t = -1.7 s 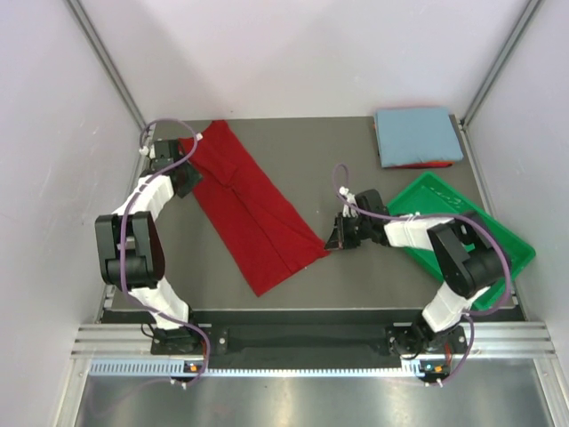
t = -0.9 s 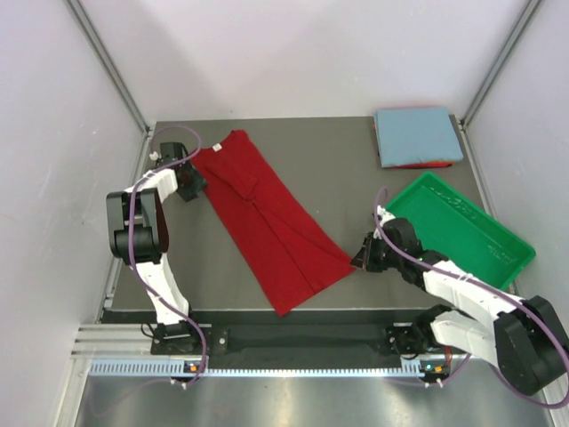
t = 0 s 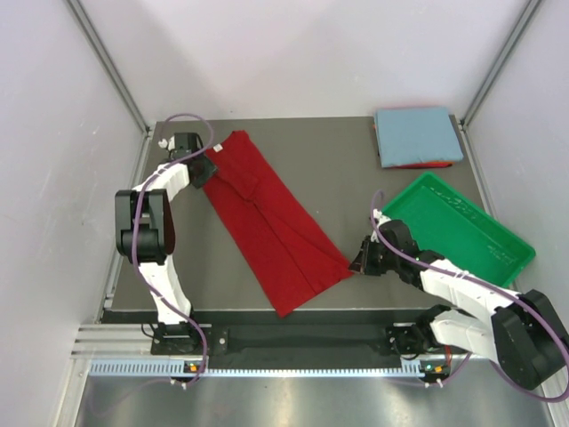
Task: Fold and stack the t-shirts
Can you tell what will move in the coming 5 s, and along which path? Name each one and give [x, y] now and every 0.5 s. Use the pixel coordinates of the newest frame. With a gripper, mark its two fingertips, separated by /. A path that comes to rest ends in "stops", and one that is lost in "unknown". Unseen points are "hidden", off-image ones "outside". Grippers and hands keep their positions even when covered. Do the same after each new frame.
red t-shirt: [270, 225] [270, 225] [273, 223] [280, 219] [281, 218] stops
robot's left gripper: [206, 181]/[215, 172] [195, 182]/[204, 174] [207, 160]/[207, 160] [239, 144]/[239, 144] [230, 152]/[237, 146] [223, 174]/[231, 168] [225, 183]/[234, 177] [233, 152]/[241, 146] [237, 144]/[241, 140] [241, 140]/[245, 137] [253, 138]/[258, 134]
robot's right gripper: [350, 267]/[350, 267] [349, 267]/[349, 267] [347, 266]/[347, 266] [345, 272]/[345, 272] [337, 270]/[343, 272] [330, 218]/[340, 219] [300, 174]/[309, 174] [296, 151]/[303, 152] [294, 145]/[298, 147] [293, 144]/[295, 144] [307, 147]/[307, 147]

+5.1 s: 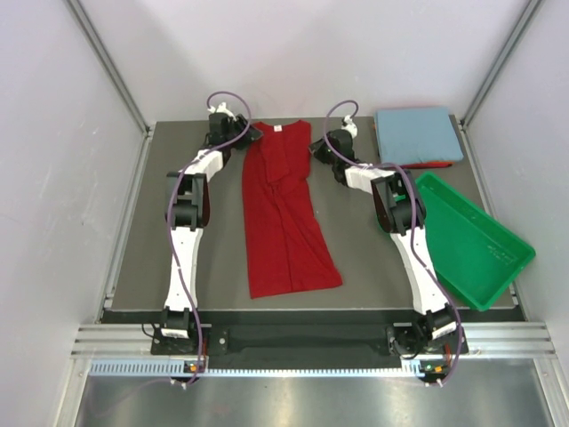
robot's left gripper: [253, 139]/[260, 134] [220, 167]/[230, 160] [238, 224]/[251, 220] [240, 267]/[253, 262] [247, 274]/[248, 274] [234, 275]/[243, 273] [275, 266]/[285, 265] [282, 278]/[290, 278] [287, 270]/[287, 270] [281, 277]/[281, 277] [273, 279]/[279, 279]
robot's right gripper: [310, 147]/[310, 147] [318, 143]/[318, 143] [330, 149]/[335, 152] [333, 230]/[340, 231] [333, 277]/[339, 278] [329, 288]/[331, 288] [332, 281]/[339, 281] [336, 282]/[343, 283] [333, 276]/[342, 276] [332, 277]/[338, 278] [323, 280]/[329, 280]

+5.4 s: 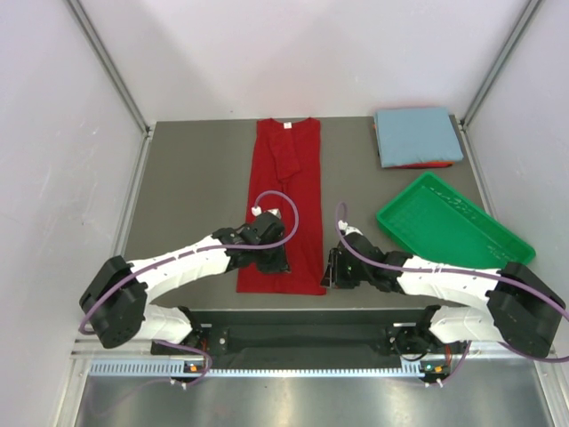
robot's left gripper: [284, 271]/[289, 271] [274, 289]/[277, 288] [272, 288]/[276, 288] [271, 262]/[280, 261] [239, 268]/[249, 265] [236, 275]/[245, 272] [243, 283]/[252, 280] [244, 294]/[252, 291] [250, 296]/[250, 296] [240, 295]/[253, 291] [248, 294]/[248, 294]
robot's right gripper: [322, 282]/[327, 282] [325, 280]/[330, 280] [321, 289]/[324, 289] [321, 284]/[330, 284] [318, 286]/[327, 286] [321, 288]/[321, 288] [330, 290]/[330, 290] stops

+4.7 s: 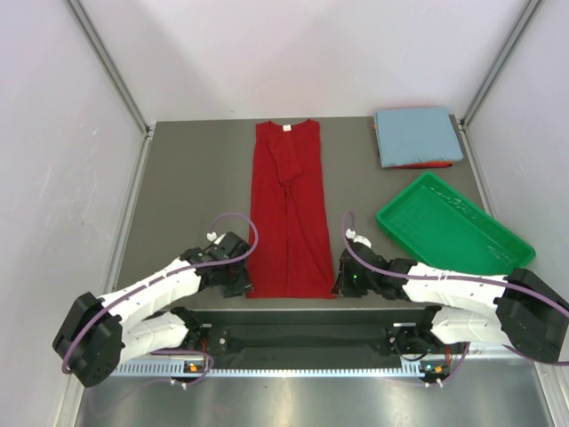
red t-shirt: [289, 214] [289, 205] [288, 195] [288, 184] [288, 176] [288, 175] [288, 175] [288, 174] [288, 175] [288, 175] [290, 183]
robot's left gripper: [242, 293]/[251, 290] [254, 290]/[254, 290] [265, 233]/[265, 233] [262, 189]/[262, 189] [256, 175]/[256, 175] [254, 177]/[254, 177] [241, 172]/[249, 166] [241, 204]/[252, 198] [248, 212]/[258, 206] [255, 212]/[255, 212] [253, 235]/[258, 233]
robot's right gripper: [333, 291]/[333, 291] [331, 287]/[331, 287] [321, 235]/[321, 235] [313, 195]/[313, 195] [319, 177]/[319, 177] [318, 175]/[318, 175] [313, 165]/[317, 165] [325, 181]/[338, 181] [324, 204]/[335, 204] [323, 215]/[323, 215] [332, 232]/[336, 232]

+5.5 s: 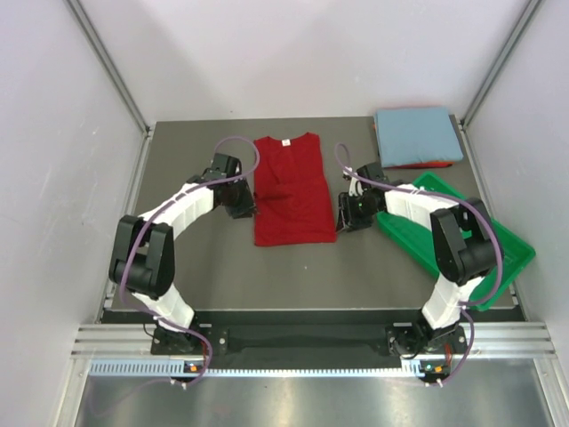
robot's left gripper: [253, 215]/[259, 213] [264, 193]/[270, 190] [251, 191]/[259, 188] [253, 190]/[263, 187] [251, 183]/[261, 181] [255, 191]/[263, 190] [258, 188]/[258, 188] [256, 187]/[256, 187] [250, 188]/[255, 186] [246, 177]/[253, 174] [259, 193]/[265, 190]
robot's right gripper: [338, 231]/[347, 230] [328, 189]/[338, 188] [324, 181]/[333, 180] [322, 186]/[329, 185] [324, 184]/[325, 184] [323, 184]/[323, 184] [327, 184]/[327, 184] [325, 182]/[325, 182] [322, 180]/[323, 180] [330, 169]/[333, 170] [295, 178]/[295, 178]

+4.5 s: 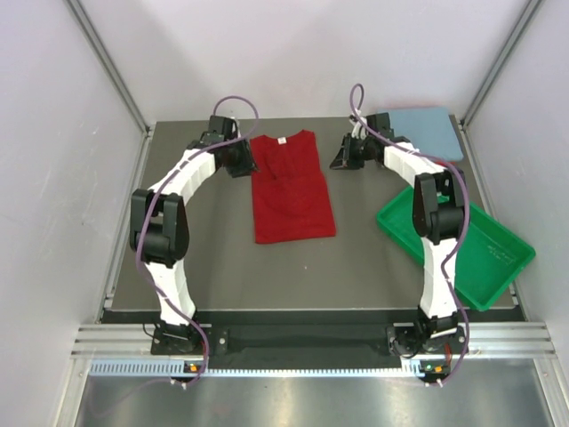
red t-shirt: [291, 189] [291, 189] [291, 189] [291, 189] [291, 189] [291, 189] [291, 190] [292, 192] [294, 203] [295, 208] [293, 199]
robot's left gripper: [251, 174]/[259, 171] [257, 192]/[264, 189] [244, 188]/[250, 185] [241, 185]/[252, 180] [246, 242]/[258, 234] [251, 246]/[260, 236] [254, 242]/[260, 236] [257, 242]/[257, 242] [260, 247]/[260, 247] [262, 247]/[262, 247] [255, 198]/[255, 198]
robot's right gripper: [330, 168]/[331, 168] [290, 181]/[290, 181] [291, 188]/[292, 189] [298, 170]/[307, 174] [329, 213]/[343, 221] [327, 226]/[338, 234] [328, 225]/[336, 232] [336, 234]/[336, 234] [344, 241]/[344, 241] [348, 236]/[348, 236] [336, 179]/[336, 179]

